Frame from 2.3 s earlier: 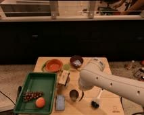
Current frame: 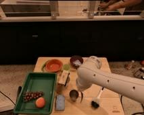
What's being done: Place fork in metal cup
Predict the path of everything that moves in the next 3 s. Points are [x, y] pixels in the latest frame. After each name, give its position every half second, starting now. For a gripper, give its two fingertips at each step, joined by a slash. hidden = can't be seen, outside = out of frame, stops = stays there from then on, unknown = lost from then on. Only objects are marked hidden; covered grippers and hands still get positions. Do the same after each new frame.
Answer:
dark metal fork: [82, 96] [79, 98] [76, 99] [74, 100] stops
robot gripper: [80, 92]/[82, 92] [78, 93]/[79, 93] [76, 95]/[78, 95] [73, 96]/[75, 96] stops

